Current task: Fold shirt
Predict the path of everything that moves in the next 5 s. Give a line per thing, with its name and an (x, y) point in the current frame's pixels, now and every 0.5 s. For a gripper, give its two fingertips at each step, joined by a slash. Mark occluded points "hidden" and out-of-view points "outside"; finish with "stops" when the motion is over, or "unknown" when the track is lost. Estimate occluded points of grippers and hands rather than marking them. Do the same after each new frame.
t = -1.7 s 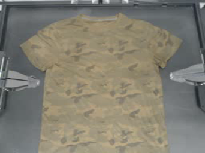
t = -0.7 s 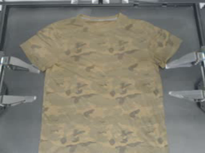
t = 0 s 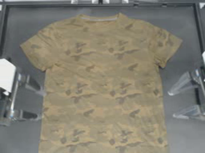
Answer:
robot's left gripper: (44, 90)/(38, 118) (42, 108)/(40, 137) (44, 126)/outside (46, 139)/outside (47, 148)/outside outside outside outside outside outside outside
robot's right gripper: (172, 115)/(166, 89) (170, 135)/(171, 107) outside/(168, 132) outside/(164, 143) outside/(161, 149) outside/(159, 152) outside/(159, 150) outside/(159, 150) outside outside outside

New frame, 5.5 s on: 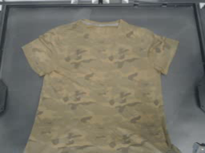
camouflage t-shirt: (101, 91) (101, 88) (101, 77) (100, 69) (101, 66) (101, 64) (101, 60) (101, 57) (101, 58) stops
robot's left gripper: outside outside (27, 126)/(27, 127) (23, 85)/(24, 87) (26, 58)/(27, 59) (36, 39)/(37, 40) (40, 25)/(41, 26) (41, 19)/(42, 20) (47, 19)/(48, 20) (52, 24)/(52, 24) (48, 19)/(60, 34)
robot's right gripper: outside (180, 152)/(181, 151) (179, 112)/(179, 110) (176, 82)/(177, 80) (170, 58)/(171, 56) (167, 38)/(168, 37) (166, 25)/(167, 24) (161, 18)/(162, 17) (157, 18)/(158, 17) (153, 24)/(154, 23) (143, 30)/(154, 20)

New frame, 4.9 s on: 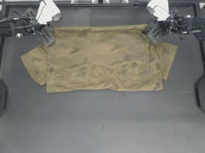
robot's left gripper: (49, 21)/(57, 31) (46, 12)/(60, 29) (32, 18)/(49, 34) (28, 40)/(44, 55) (26, 46)/(41, 61) (26, 47)/(42, 61) (28, 48)/(44, 59) (30, 54)/(46, 65) (30, 56)/(46, 67) (38, 60)/(44, 65) (41, 62)/(41, 63)
robot's right gripper: (146, 29)/(154, 23) (141, 27)/(156, 15) (149, 32)/(166, 22) (156, 47)/(173, 38) (159, 53)/(176, 46) (157, 55)/(174, 49) (156, 55)/(173, 50) (157, 57)/(174, 52) (156, 58)/(173, 53) (156, 58)/(172, 53) (156, 59)/(171, 54)

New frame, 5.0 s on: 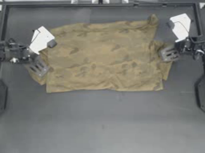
camouflage t-shirt: (102, 58) (103, 58) (104, 57) (105, 56) stops
robot's left gripper: (41, 62)/(41, 63) (40, 59)/(41, 60) (43, 55)/(44, 56) (54, 48)/(54, 49) (67, 45)/(68, 46) (86, 47)/(86, 48) (94, 48)/(94, 49) (100, 49)/(101, 50) (94, 45)/(105, 61) (86, 37)/(97, 54) (70, 31)/(83, 47)
robot's right gripper: (156, 59)/(171, 54) (161, 59)/(162, 59) (158, 58)/(159, 58) (155, 50)/(156, 49) (141, 43)/(142, 42) (125, 42)/(126, 42) (119, 42)/(120, 41) (115, 45)/(115, 45) (111, 51)/(122, 44) (113, 45)/(126, 36) (122, 45)/(135, 35)

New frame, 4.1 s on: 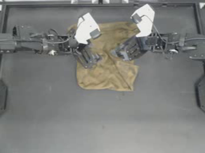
robot's left gripper: (94, 44)/(105, 60) (81, 35)/(93, 52) (69, 31)/(82, 47) (69, 31)/(81, 46) (72, 34)/(79, 42) (77, 37)/(77, 37) (93, 27)/(93, 28) (108, 31)/(108, 31) (105, 24)/(116, 41) (101, 25)/(111, 41) (88, 19)/(100, 38)
robot's right gripper: (110, 52)/(123, 43) (116, 44)/(129, 35) (123, 45)/(136, 36) (122, 46)/(135, 36) (121, 46)/(133, 36) (121, 48)/(133, 38) (126, 49)/(138, 39) (130, 49)/(141, 39) (131, 49)/(142, 39) (135, 49)/(146, 38) (146, 37)/(162, 29)

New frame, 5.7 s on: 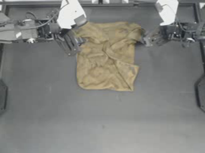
robot's left gripper: (78, 24)/(90, 43) (79, 25)/(90, 44) (79, 27)/(90, 46) (80, 28)/(90, 47) (79, 29)/(89, 48) (71, 27)/(83, 47) (69, 29)/(80, 49) (70, 31)/(81, 51) (73, 33)/(81, 55) (76, 45)/(81, 69) (77, 61)/(78, 84)
robot's right gripper: (139, 37)/(154, 31) (140, 36)/(155, 31) (139, 35)/(154, 30) (141, 37)/(146, 35) (139, 33)/(140, 32) (123, 26)/(124, 26) (109, 26)/(110, 26) (97, 31)/(111, 23) (102, 33)/(116, 20) (117, 55)/(127, 35) (126, 71)/(133, 51)

